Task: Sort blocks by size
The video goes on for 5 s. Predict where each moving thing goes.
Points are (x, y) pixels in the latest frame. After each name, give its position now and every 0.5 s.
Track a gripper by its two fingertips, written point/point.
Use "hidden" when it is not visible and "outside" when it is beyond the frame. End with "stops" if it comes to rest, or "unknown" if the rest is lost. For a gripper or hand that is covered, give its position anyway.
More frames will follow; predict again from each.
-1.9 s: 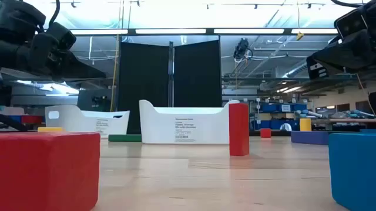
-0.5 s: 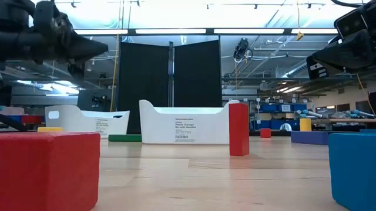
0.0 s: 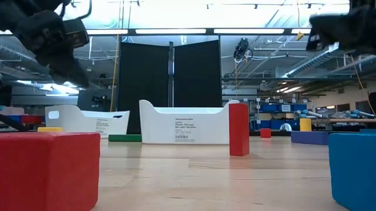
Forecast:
yellow cube: (50, 137) (50, 137) (50, 137) (50, 137) (99, 115) (160, 88) hidden hidden hidden hidden hidden
long purple block: (311, 138) (311, 138) (311, 138) (311, 138) (311, 138) (311, 138) (311, 138) (311, 138) (311, 138) (298, 129) (256, 84)
robot's left gripper: (86, 88)/(83, 82) (57, 116)/(55, 115) (51, 126)/(49, 130) (57, 140)/(56, 145) (51, 143)/(51, 146) (174, 52)/(179, 47) (198, 92)/(208, 86) (183, 57)/(194, 41) (171, 22)/outside (149, 10)/outside outside
robot's right gripper: (312, 17)/(309, 18) outside outside outside outside outside (271, 17)/(268, 24) (279, 70)/(279, 75) (307, 124)/(315, 122) (307, 149)/(315, 146) (245, 88)/(248, 88)

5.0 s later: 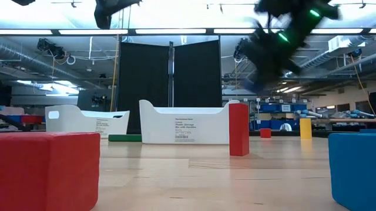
long purple block: (256, 84) (144, 64) (106, 83) hidden hidden hidden hidden hidden hidden hidden hidden
flat green block: (126, 138) (126, 138) (126, 138) (126, 138) (126, 138) (126, 138) (126, 138) (126, 138) (125, 138) (122, 119) (104, 95)
robot's left gripper: outside outside outside outside (127, 11)/outside (120, 87)/(124, 82) (119, 116)/(117, 119) (121, 133)/(118, 138) (119, 142)/(117, 145) (114, 127)/(114, 127) (98, 90)/(102, 91)
robot's right gripper: (245, 88)/(248, 88) (137, 66)/(140, 69) (97, 83)/(101, 86) (95, 63)/(108, 68) (177, 43)/(182, 49) (225, 1)/(225, 10) outside outside outside outside (237, 26)/(238, 34)

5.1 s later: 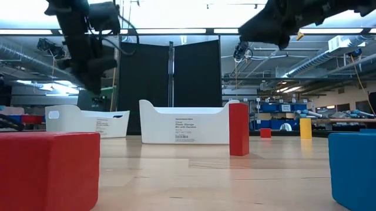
flat green block: (100, 90) (90, 108) hidden hidden hidden hidden hidden hidden hidden hidden hidden
small blue block: (370, 140) (370, 140) (370, 140) hidden hidden hidden (314, 101) (222, 57) hidden hidden hidden
robot's left gripper: (93, 94)/(97, 95) (95, 98)/(108, 99) (118, 89)/(130, 84) (121, 87)/(132, 81) (123, 86)/(133, 79) (124, 85)/(133, 78) (129, 79)/(137, 70) (122, 64)/(125, 50) (75, 84)/(69, 68) outside outside
robot's right gripper: (239, 34)/(240, 41) (271, 85)/(277, 89) (352, 110)/(364, 108) (370, 129)/outside (372, 147)/(375, 136) outside (308, 101)/(310, 102) (191, 77)/(196, 80) (177, 68)/(186, 76) (177, 58)/(185, 67) (176, 52)/(184, 63)

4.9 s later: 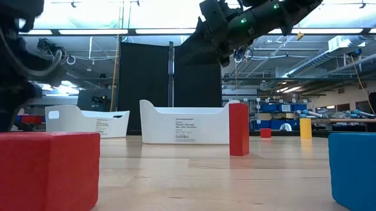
long blue block: hidden hidden (91, 74) (90, 99) hidden hidden hidden hidden hidden hidden hidden
long red block: (239, 130) (239, 130) (239, 130) (239, 130) (239, 130) (239, 130) (243, 128) (264, 120) (244, 94) (188, 57) (136, 53)
robot's left gripper: outside outside (89, 82)/(91, 81) (95, 95)/(100, 95) (110, 89)/(123, 85) (131, 51)/(136, 36) (134, 40)/(136, 22) (134, 41)/(136, 23) (127, 21)/outside outside outside
robot's right gripper: (176, 54)/(184, 64) (174, 48)/(182, 58) (180, 20)/(186, 33) outside/(193, 12) outside/(205, 14) (255, 36)/(231, 52) (247, 113)/(226, 114) (238, 138)/(230, 136) (201, 99)/(200, 100) (146, 37)/(147, 38) (115, 39)/(117, 40)

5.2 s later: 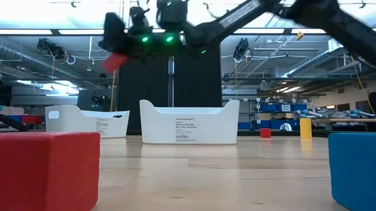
long red block: (117, 59) (110, 91) hidden hidden hidden hidden hidden hidden hidden hidden hidden
green cube: hidden hidden hidden hidden hidden hidden hidden hidden (27, 120) (136, 77) hidden
robot's left gripper: outside outside outside outside (106, 65)/(99, 49) (34, 63)/outside (6, 126)/outside outside (18, 144)/outside (158, 74)/(157, 74) (175, 84)/(177, 84)
robot's right gripper: (99, 43)/(101, 44) (98, 76)/(100, 77) (101, 72)/(109, 78) (124, 53)/(129, 56) (208, 20)/(210, 23) (226, 11)/(228, 15) (229, 5)/(230, 10) (229, 5)/(230, 10) (229, 6)/(230, 11) (229, 9)/(230, 14) (230, 18)/(231, 23)

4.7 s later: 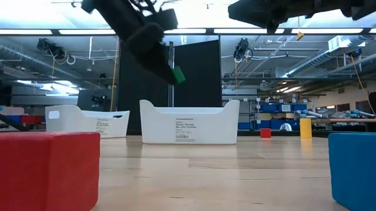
flat yellow block: hidden hidden hidden hidden hidden hidden (153, 74) (102, 68) hidden hidden hidden
robot's left gripper: (174, 84)/(175, 84) (173, 80)/(174, 78) (156, 25)/(151, 11) outside outside outside outside outside outside outside (61, 28)/outside
robot's right gripper: (229, 10)/(229, 15) (236, 28)/(236, 33) (299, 69)/(295, 78) (373, 130)/(372, 133) outside (287, 119)/(290, 124) (133, 61)/(138, 66) (89, 66)/(95, 70) (91, 76)/(103, 85) (112, 51)/(119, 57) (192, 13)/(197, 18)

